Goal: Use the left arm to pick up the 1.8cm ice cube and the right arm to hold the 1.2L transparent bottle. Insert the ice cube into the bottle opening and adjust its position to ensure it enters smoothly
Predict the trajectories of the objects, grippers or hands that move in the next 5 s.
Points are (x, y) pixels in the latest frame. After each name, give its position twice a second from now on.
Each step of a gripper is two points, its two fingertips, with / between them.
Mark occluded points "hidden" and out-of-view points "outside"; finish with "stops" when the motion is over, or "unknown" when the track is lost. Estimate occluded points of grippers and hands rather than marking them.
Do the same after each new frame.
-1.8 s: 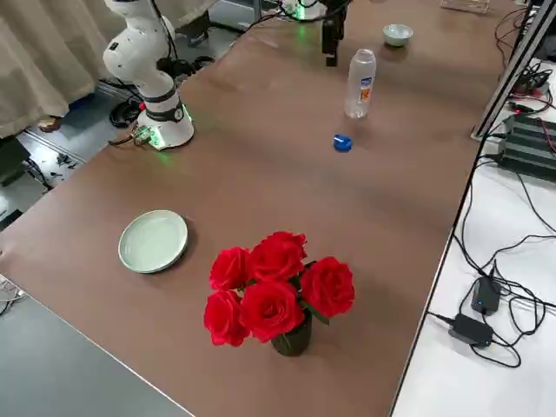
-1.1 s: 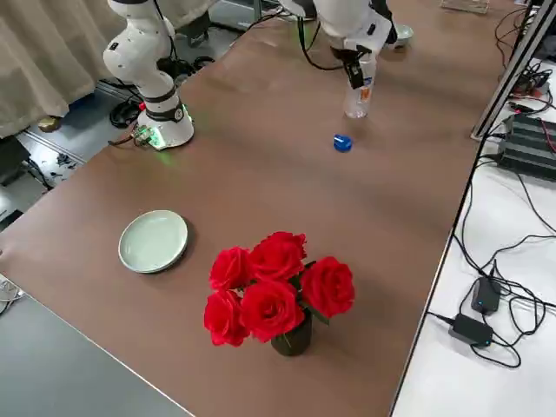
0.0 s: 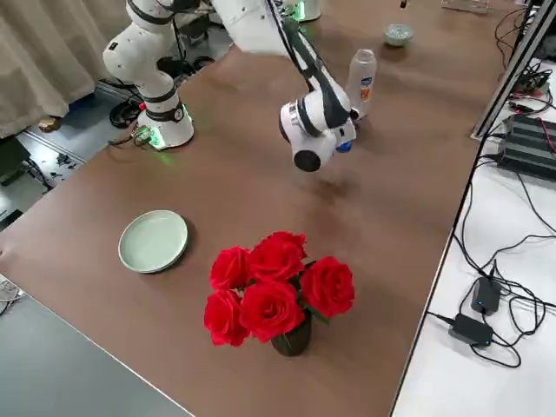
left gripper: (357, 115)/(332, 99) (360, 113)/(335, 98) (363, 112)/(339, 97) (366, 110)/(342, 96) (367, 107)/(344, 91) (368, 105)/(345, 90) (369, 104)/(345, 88) (369, 103)/(347, 89) stops
right gripper: (402, 7)/(409, 0) (399, 14)/(406, 6) (395, 22)/(403, 13) (392, 30)/(400, 19) (390, 32)/(399, 22) (390, 33)/(399, 23) (391, 34)/(399, 24) (391, 35)/(398, 26) stops

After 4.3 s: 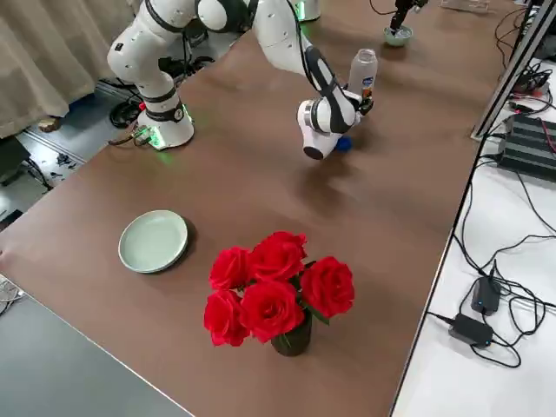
small ice cube: (395, 34) (396, 33) (396, 32) (401, 26) (407, 19) (415, 10) hidden hidden hidden hidden (383, 20)
right gripper: (393, 34)/(396, 30) (394, 34)/(397, 29) (395, 33)/(398, 29) (400, 27)/(403, 23) (406, 19)/(409, 15) (414, 10)/(417, 7) outside outside outside outside (383, 20)/(385, 17)

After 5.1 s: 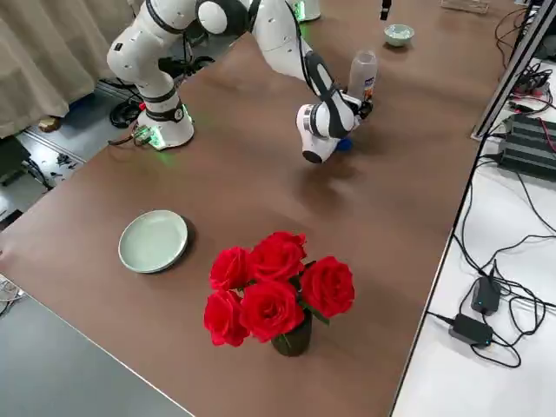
small ice cube: (383, 20) (376, 29) (373, 38) (373, 45) (371, 48) (369, 49) (367, 50) hidden hidden hidden hidden
left gripper: (370, 104)/(349, 93) (370, 104)/(349, 93) (370, 104)/(349, 93) (369, 104)/(348, 93) (369, 104)/(348, 93) (369, 104)/(348, 93) (368, 104)/(347, 93) (369, 105)/(346, 90) (368, 111)/(344, 95) (366, 119)/(342, 101) (362, 125)/(341, 104)
right gripper: (383, 20)/(385, 17) (376, 29)/(378, 26) (372, 38)/(375, 34) (372, 45)/(374, 41) (370, 48)/(372, 43) (369, 49)/(371, 44) (368, 49)/(370, 44) (369, 47)/(371, 38) (379, 36)/(384, 25) outside outside

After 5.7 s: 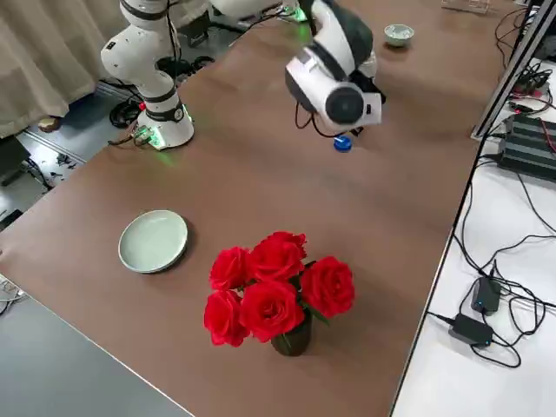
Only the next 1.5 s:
left gripper: (358, 133)/(341, 108) (341, 115)/(351, 90) (325, 98)/(341, 75) (310, 82)/(331, 60)

